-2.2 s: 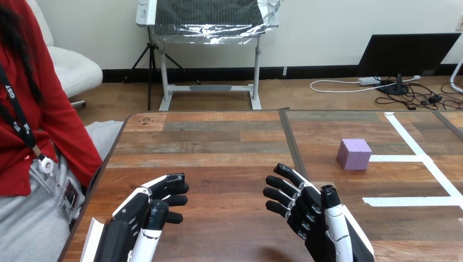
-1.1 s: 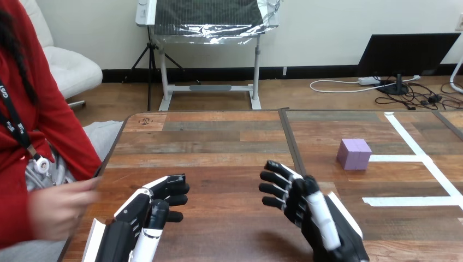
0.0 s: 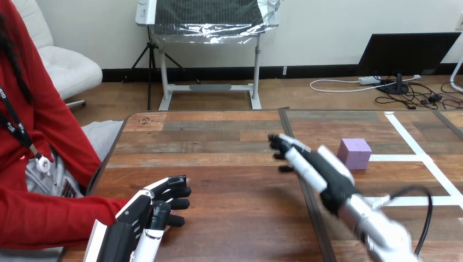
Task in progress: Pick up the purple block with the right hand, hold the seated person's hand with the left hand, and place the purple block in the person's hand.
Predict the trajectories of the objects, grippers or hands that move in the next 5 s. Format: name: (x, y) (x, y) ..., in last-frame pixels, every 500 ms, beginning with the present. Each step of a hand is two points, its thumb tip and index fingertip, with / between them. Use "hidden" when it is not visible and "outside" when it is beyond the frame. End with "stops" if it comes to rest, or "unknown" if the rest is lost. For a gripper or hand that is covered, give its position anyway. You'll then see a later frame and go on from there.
left robot hand: (163, 205)/(184, 180) (163, 204)/(184, 180) (163, 203)/(184, 179) (165, 204)/(186, 179) (164, 201)/(186, 176) (161, 197)/(183, 173) (159, 196)/(181, 173) stops
right robot hand: (273, 141)/(270, 137) (273, 127)/(276, 122) (273, 114)/(281, 108) (280, 103)/(295, 98) (292, 91)/(309, 87) (310, 80)/(330, 77) (319, 82)/(344, 79) (319, 91)/(347, 86) (317, 109)/(346, 102) (316, 129)/(346, 123) (316, 140)/(346, 133)
person's hand: (181, 188)/(176, 203) (181, 188)/(176, 203) (181, 188)/(176, 203) (181, 188)/(176, 203) (182, 186)/(177, 202) (183, 184)/(178, 200) (184, 183)/(178, 199) (185, 183)/(178, 199) (187, 182)/(180, 197) stops

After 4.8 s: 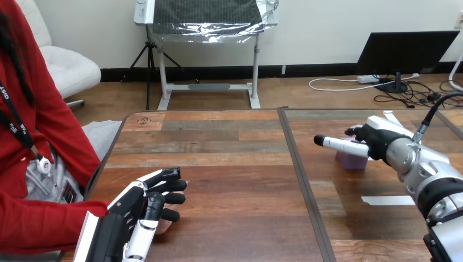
right robot hand: (316, 139)/(346, 132) (315, 140)/(345, 134) (315, 139)/(344, 134) (315, 140)/(343, 136) (315, 136)/(343, 137) (314, 133)/(343, 139) (314, 132)/(341, 141) (313, 128)/(337, 144) (315, 119)/(337, 136) (318, 106)/(339, 125) (318, 110)/(339, 128)

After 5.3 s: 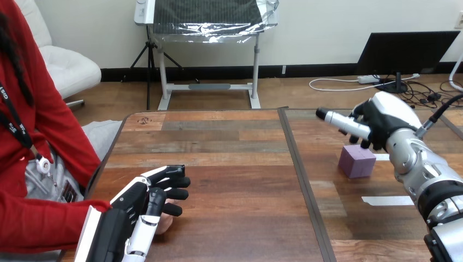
purple block: (357, 161) (356, 160) (357, 157) (358, 153) (359, 148) stops
right robot hand: (318, 112)/(339, 130) (315, 133)/(341, 137) (315, 136)/(343, 135) (316, 135)/(346, 131) (318, 134)/(348, 127) (320, 121)/(346, 127) (322, 114)/(345, 132) (322, 108)/(345, 128) (323, 102)/(344, 124) (323, 96)/(344, 120) (320, 109)/(344, 125)

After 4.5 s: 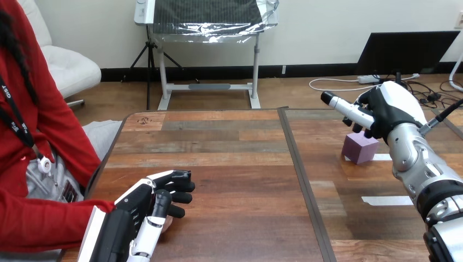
right robot hand: (323, 96)/(344, 120) (320, 109)/(344, 125) (316, 122)/(344, 129) (314, 126)/(344, 127) (313, 129)/(344, 122) (315, 126)/(342, 126) (316, 123)/(341, 128) (317, 122)/(344, 123) (316, 124)/(348, 115) (316, 125)/(352, 108) (315, 124)/(352, 106)

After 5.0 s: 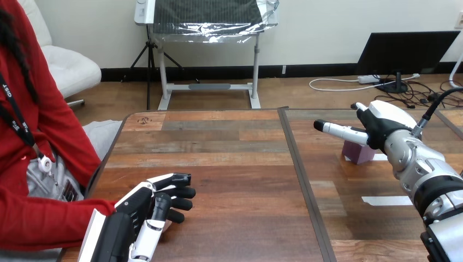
left robot hand: (163, 195)/(190, 178) (163, 197)/(189, 180) (160, 197)/(186, 181) (157, 199)/(183, 184) (154, 203)/(180, 187) stops
right robot hand: (315, 124)/(352, 106) (315, 125)/(352, 107) (315, 128)/(351, 110) (315, 132)/(350, 115) (313, 136)/(348, 119) (312, 137)/(346, 124) (312, 138)/(343, 130) (311, 139)/(341, 137) (312, 141)/(337, 155) (311, 141)/(336, 156) (312, 133)/(336, 151)

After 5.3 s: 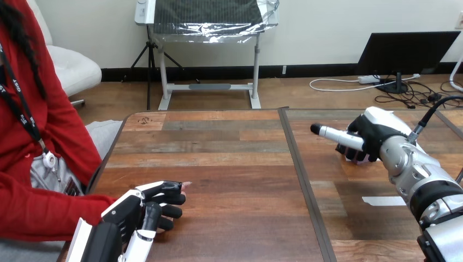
left robot hand: (153, 205)/(180, 186) (153, 202)/(182, 185) (153, 202)/(182, 186) (153, 206)/(182, 190) (153, 211)/(182, 195) (151, 216)/(179, 199) (149, 217)/(177, 199) (151, 219)/(179, 201) (151, 220)/(179, 202) (148, 225)/(175, 207) (146, 229)/(173, 211)
right robot hand: (313, 128)/(336, 148) (313, 120)/(339, 144) (313, 120)/(338, 143) (313, 126)/(337, 146) (313, 130)/(336, 144) (314, 132)/(341, 135) (314, 132)/(344, 128) (316, 128)/(345, 127) (318, 125)/(346, 128) (317, 132)/(349, 126) (317, 137)/(351, 125)

